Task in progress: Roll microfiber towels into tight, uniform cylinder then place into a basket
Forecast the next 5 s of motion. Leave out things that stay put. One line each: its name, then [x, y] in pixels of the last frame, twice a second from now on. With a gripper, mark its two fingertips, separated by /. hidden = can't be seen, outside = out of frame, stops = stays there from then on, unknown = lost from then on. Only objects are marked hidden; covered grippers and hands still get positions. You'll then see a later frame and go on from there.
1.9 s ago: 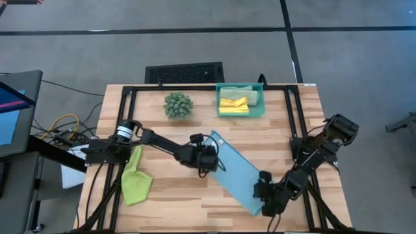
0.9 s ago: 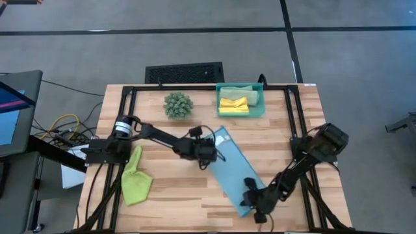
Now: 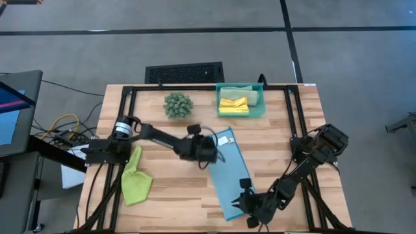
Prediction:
blue microfiber towel: [230, 173] [230, 173] [231, 170] [226, 161] [226, 161] [226, 161] [226, 161] [226, 161] [226, 161] [225, 161] [223, 163]
robot's left gripper: [202, 137]/[202, 137] [204, 123]/[204, 123] [208, 145]/[208, 145] [212, 127]/[212, 127] [216, 188]/[216, 188] [217, 202]/[215, 205] [218, 199]/[215, 203] [218, 202]/[218, 202] [218, 197]/[218, 197] [216, 199]/[216, 200] [212, 203]/[212, 203]
robot's right gripper: [232, 205]/[232, 202] [218, 186]/[218, 183] [235, 203]/[234, 200] [231, 196]/[231, 193] [234, 203]/[232, 197] [238, 209]/[235, 201] [238, 206]/[236, 199] [232, 210]/[229, 202] [231, 207]/[229, 200] [231, 209]/[228, 198] [239, 209]/[235, 200]

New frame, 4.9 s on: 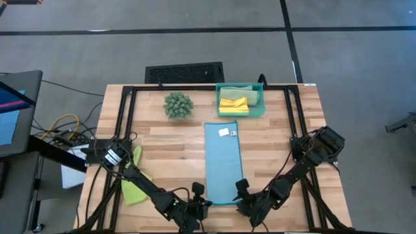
blue microfiber towel: [224, 162] [223, 164] [223, 164] [225, 167] [226, 169] stops
robot's left gripper: [212, 202]/[212, 202] [208, 204]/[208, 205] [209, 202]/[207, 208] [207, 206]/[207, 207] [209, 209]/[209, 209] [209, 210]/[209, 211] [210, 209]/[210, 209] [210, 206]/[210, 206] [209, 193]/[209, 193] [208, 191]/[208, 191] [206, 188]/[207, 192]
robot's right gripper: [237, 210]/[233, 200] [241, 204]/[239, 199] [241, 202]/[240, 201] [241, 203]/[241, 202] [246, 211]/[246, 211] [246, 210]/[246, 210] [246, 212]/[246, 211] [246, 212]/[246, 211] [247, 202]/[246, 202] stops

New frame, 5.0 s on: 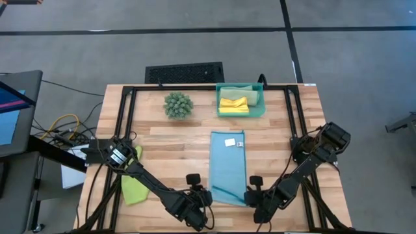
robot's left gripper: [206, 188]/[207, 192] [214, 190]/[214, 195] [215, 191]/[215, 196] [211, 191]/[212, 195] [213, 188]/[214, 193] [213, 195]/[214, 199] [222, 203]/[221, 208] [219, 199]/[217, 205] [214, 198]/[213, 202] stops
robot's right gripper: [246, 201]/[246, 200] [242, 200]/[242, 199] [242, 199]/[242, 198] [244, 197]/[244, 192] [238, 200]/[238, 194] [229, 207]/[227, 198] [228, 203]/[228, 200] [231, 204]/[230, 202] [234, 206]/[232, 202] [235, 210]/[233, 203] [237, 208]/[235, 203]

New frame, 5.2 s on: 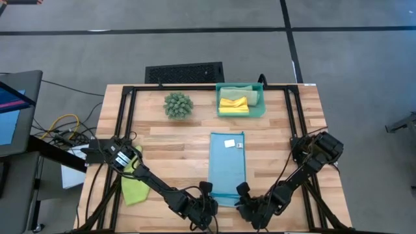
blue microfiber towel: [227, 170] [225, 172] [220, 183] stops
robot's left gripper: [212, 203]/[212, 203] [210, 207]/[210, 207] [208, 224]/[208, 224] [207, 213]/[207, 213] [208, 224]/[208, 224] [206, 222]/[206, 222] [206, 213]/[206, 213] [206, 222]/[206, 222] [204, 213]/[204, 214] [206, 199]/[205, 201] [210, 197]/[209, 203]
robot's right gripper: [238, 208]/[236, 203] [238, 209]/[238, 208] [237, 222]/[237, 222] [235, 211]/[235, 210] [236, 222]/[236, 221] [233, 219]/[233, 219] [230, 209]/[230, 209] [231, 221]/[231, 220] [228, 206]/[228, 206] [227, 202]/[227, 200] [227, 199]/[226, 195]

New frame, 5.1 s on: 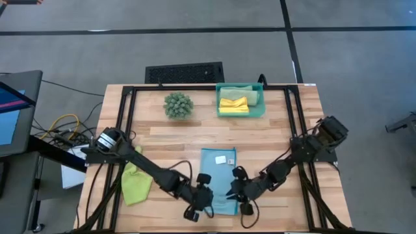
robot's left gripper: [211, 199]/[209, 205] [212, 205]/[211, 211] [210, 194]/[210, 199] [207, 191]/[207, 196] [212, 195]/[213, 201] [208, 195]/[208, 198] [210, 202]/[210, 202] [211, 199]/[211, 199] [216, 198]/[216, 200] [210, 194]/[209, 202] [216, 199]/[214, 206]
robot's right gripper: [227, 199]/[226, 195] [223, 217]/[221, 210] [225, 217]/[221, 207] [224, 216]/[221, 206] [223, 215]/[220, 206] [222, 208]/[220, 199] [227, 198]/[226, 194] [227, 197]/[227, 194] [228, 205]/[227, 197] [232, 204]/[232, 195] [231, 204]/[231, 202]

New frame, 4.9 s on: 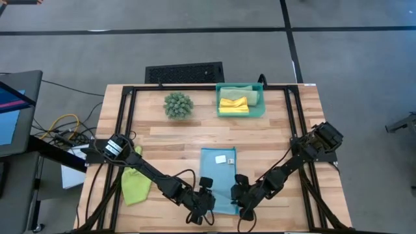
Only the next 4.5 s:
robot's left gripper: [215, 200]/[213, 206] [218, 201]/[214, 210] [211, 205]/[208, 213] [207, 215]/[206, 218] [204, 220]/[204, 221] stops
robot's right gripper: [232, 204]/[232, 200] [228, 205]/[227, 204] [232, 210]/[231, 209] [232, 212]/[232, 211] [232, 217]/[230, 211] [238, 216]/[234, 206] [230, 221]/[226, 211] [229, 217]/[227, 211] [229, 220]/[228, 216] [231, 224]/[227, 215]

